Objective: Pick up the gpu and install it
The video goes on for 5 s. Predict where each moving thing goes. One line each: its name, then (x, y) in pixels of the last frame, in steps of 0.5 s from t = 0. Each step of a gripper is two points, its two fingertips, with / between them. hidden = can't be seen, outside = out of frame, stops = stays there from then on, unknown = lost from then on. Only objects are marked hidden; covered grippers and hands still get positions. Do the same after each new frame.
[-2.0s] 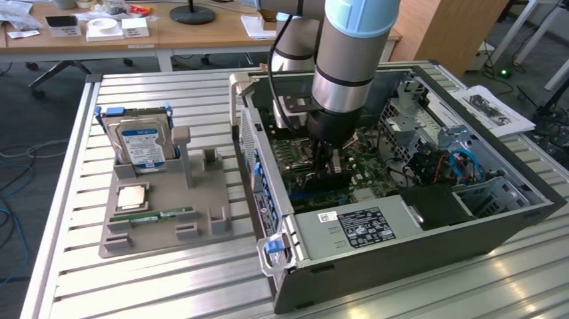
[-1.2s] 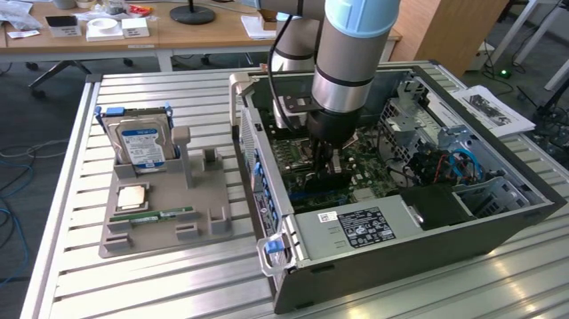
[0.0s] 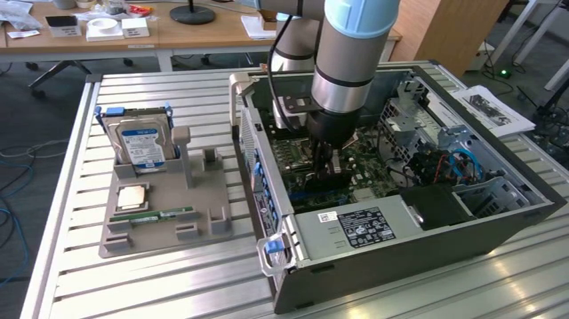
black robot gripper: (319, 179)/(317, 174) (319, 179)/(317, 174) (319, 179)/(317, 173) (320, 180)/(317, 173) (320, 181)/(317, 172) (320, 181)/(317, 170) (321, 177)/(317, 166) (321, 173)/(318, 162) (321, 169)/(318, 158) stops

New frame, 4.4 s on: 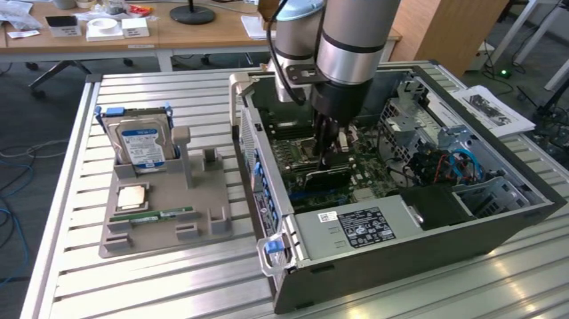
black robot gripper: (322, 166)/(318, 154) (322, 165)/(318, 154) (322, 165)/(318, 153) (322, 164)/(318, 153) (322, 164)/(318, 152) (322, 159)/(319, 148) (323, 157)/(319, 146) stops

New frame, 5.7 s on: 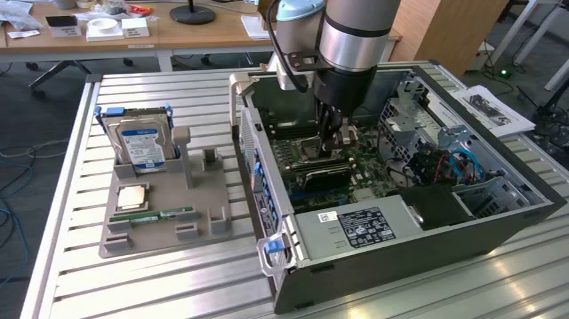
black robot gripper: (321, 152)/(320, 150) (322, 152)/(321, 150) (323, 152)/(322, 150) (325, 152)/(324, 150) (323, 156)/(322, 153) (322, 158)/(322, 156) (322, 160)/(321, 158) (321, 160)/(320, 158) (320, 161)/(320, 159) (319, 163)/(318, 161) (318, 165)/(317, 163)

